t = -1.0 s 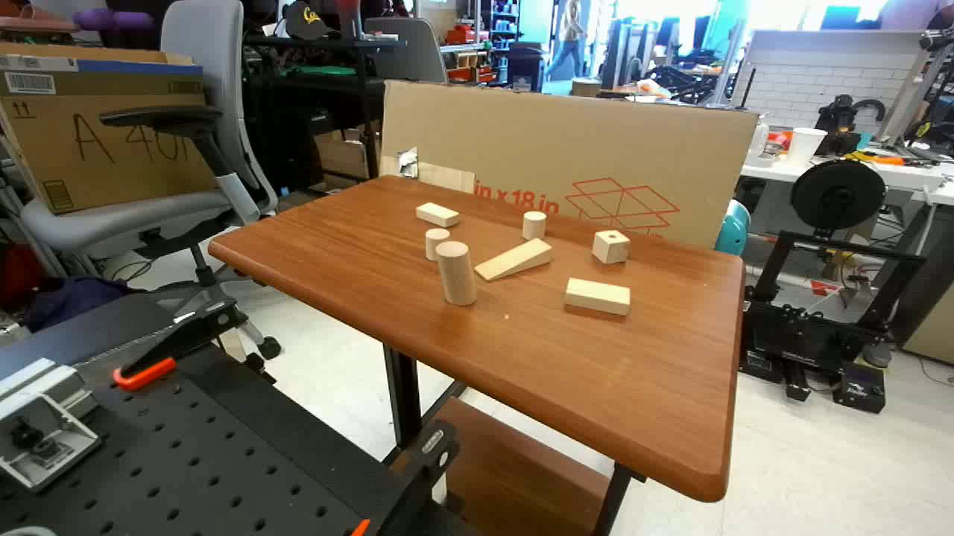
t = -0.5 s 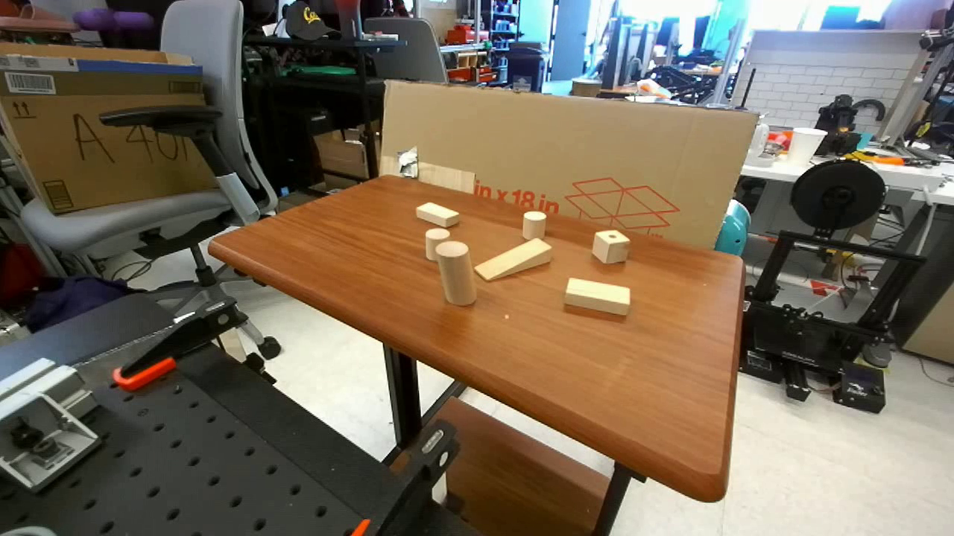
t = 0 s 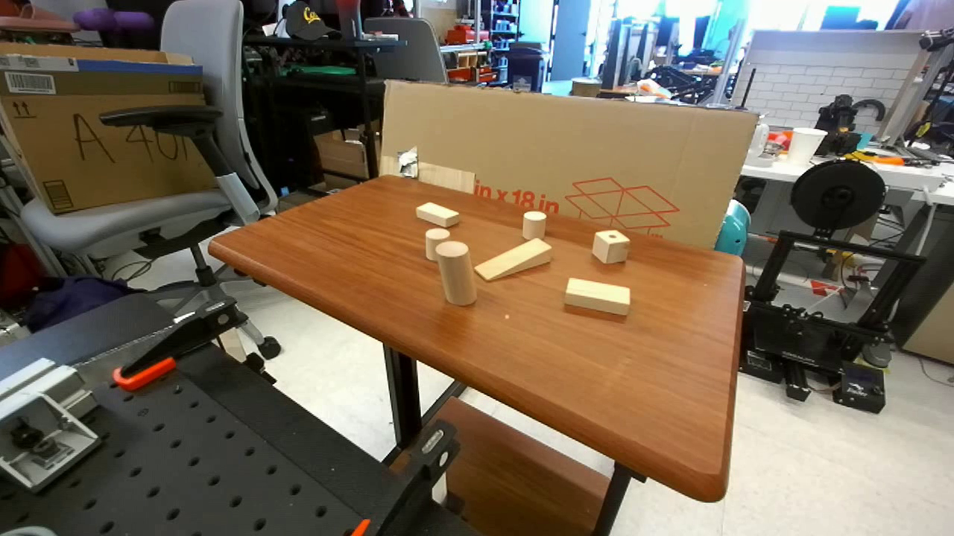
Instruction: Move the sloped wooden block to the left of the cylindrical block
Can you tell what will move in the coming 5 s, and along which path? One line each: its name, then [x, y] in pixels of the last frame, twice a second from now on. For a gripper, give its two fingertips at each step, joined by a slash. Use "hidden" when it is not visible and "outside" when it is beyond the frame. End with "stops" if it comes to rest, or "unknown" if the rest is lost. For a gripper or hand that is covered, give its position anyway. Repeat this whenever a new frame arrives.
gripper: outside outside outside [636, 62]/[539, 58] [605, 162]/[524, 151] [564, 219]/[497, 206] [555, 241]/[494, 228] [559, 257]/[500, 243] [556, 274]/[497, 260] [541, 275]/[505, 267] [540, 266]/[519, 261]

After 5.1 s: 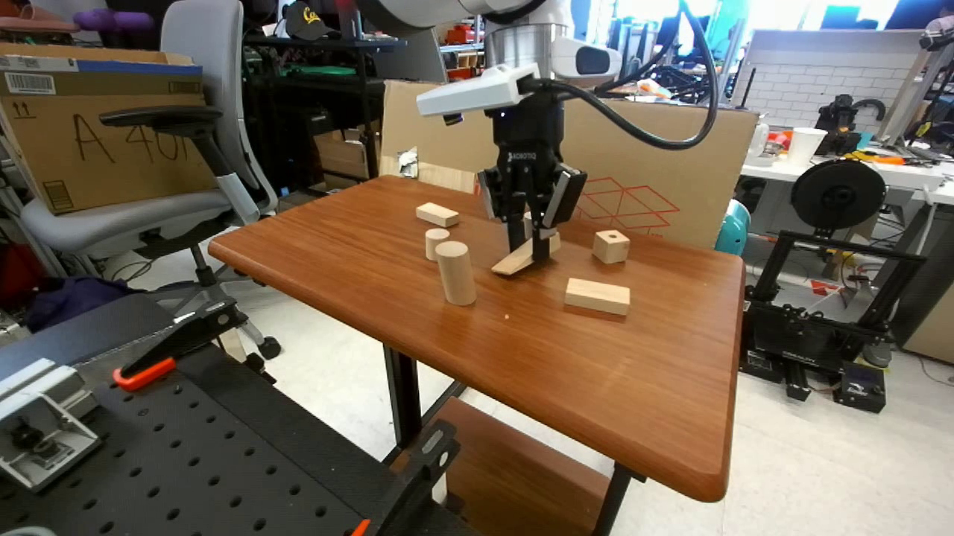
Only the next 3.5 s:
sloped wooden block: [528, 252] [438, 161] [373, 150] [363, 191] [372, 237] [376, 266] stops
gripper: [539, 261]/[519, 257] [467, 165]/[448, 165] [382, 138]/[362, 139] [381, 197]/[358, 196] [385, 245]/[360, 243] [391, 268]/[365, 267] [411, 259]/[356, 260] [392, 160]/[320, 160]

